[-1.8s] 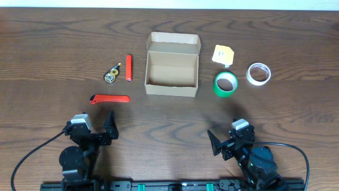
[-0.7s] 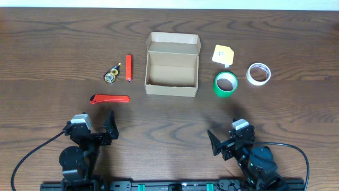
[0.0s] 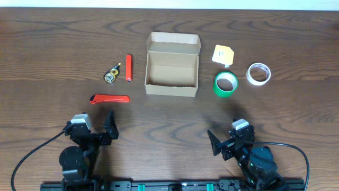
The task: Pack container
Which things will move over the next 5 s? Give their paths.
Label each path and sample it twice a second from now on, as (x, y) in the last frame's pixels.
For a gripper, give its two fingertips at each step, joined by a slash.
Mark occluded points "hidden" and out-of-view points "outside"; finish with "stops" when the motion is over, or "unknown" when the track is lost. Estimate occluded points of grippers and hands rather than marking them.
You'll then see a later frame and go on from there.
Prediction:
green tape roll: (225, 84) (225, 84) (225, 84) (225, 84) (225, 81) (213, 51) (181, 44) (163, 65) (166, 70) stops
robot's right gripper: (209, 131)/(233, 120) (207, 127)/(227, 123) (207, 115)/(230, 110) (222, 82)/(249, 84) (229, 83)/(242, 84) (232, 33)/(232, 33) (178, 51)/(178, 51) (173, 64)/(173, 64) (166, 59)/(178, 60) (169, 65)/(182, 65) (180, 74)/(180, 74)

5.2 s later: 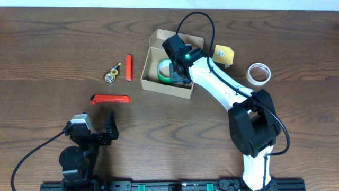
green tape roll: (168, 71) (168, 71) (164, 70) (162, 70) stops
white tape roll: (258, 74) (258, 74) (258, 74) (258, 74) (258, 74) (258, 74) (258, 74) hidden hidden (257, 78) (248, 48)
robot's right gripper: (184, 75)/(184, 75) (183, 73)/(183, 73) (177, 69)/(177, 69) (178, 73)/(178, 73) (223, 51)/(223, 51) (261, 64)/(273, 68) (251, 70)/(265, 75) (245, 74)/(257, 78) (245, 72)/(255, 75) (248, 74)/(250, 74) (249, 51)/(249, 51)

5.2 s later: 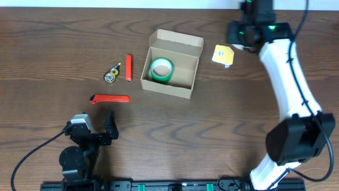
white tape roll: (244, 36) hidden hidden hidden hidden hidden (163, 69) (163, 68) stops
robot's right gripper: (229, 32)/(229, 32) (158, 57)/(158, 57) (154, 69)/(154, 69) (154, 67)/(154, 67) (149, 66)/(161, 64) (148, 67)/(162, 64) (166, 54)/(166, 54) (162, 65)/(162, 65) (157, 65)/(157, 65) (155, 67)/(155, 67) (159, 64)/(159, 64)

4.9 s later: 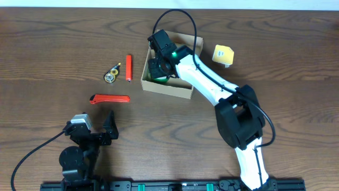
yellow sticky note pack: (223, 55) hidden (223, 55) (223, 55) (223, 55) (223, 55) (223, 55) (224, 55) (224, 49) (221, 22) (189, 40)
robot's right gripper: (157, 69)/(157, 69) (203, 31)/(203, 31) (235, 43)/(250, 44) (217, 43)/(245, 46) (221, 42)/(244, 47) (214, 52)/(235, 56) (213, 52)/(235, 55) (215, 53)/(233, 55) (216, 46)/(233, 49) (212, 16)/(231, 18) (158, 46)/(176, 44)

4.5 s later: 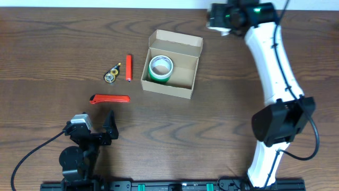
yellow sticky note pack: (221, 20) (187, 42) (160, 59) (160, 61) (160, 62) (160, 63) (160, 63) (160, 63) stops
robot's right gripper: (208, 17)/(227, 19) (157, 47)/(175, 46) (152, 60)/(169, 59) (153, 61)/(169, 61) (153, 62)/(169, 63) (150, 61)/(172, 63) (149, 63)/(173, 65) (156, 56)/(185, 54) (184, 69)/(210, 69) (189, 80)/(213, 80) (197, 80)/(221, 80)

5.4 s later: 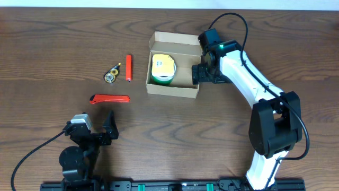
robot's left gripper: (87, 113)/(112, 112) (87, 113)/(112, 112) (87, 113)/(112, 112) (88, 115)/(114, 115) (64, 96)/(96, 93) (69, 67)/(99, 66) (92, 64)/(117, 65) (118, 64)/(141, 69) (121, 67)/(143, 70) (125, 69)/(142, 71) (128, 70)/(137, 71)
robot's right gripper: (198, 81)/(222, 80) (202, 81)/(226, 78) (198, 72)/(223, 69) (212, 77)/(240, 66) (219, 84)/(248, 70) (220, 87)/(249, 73) stops

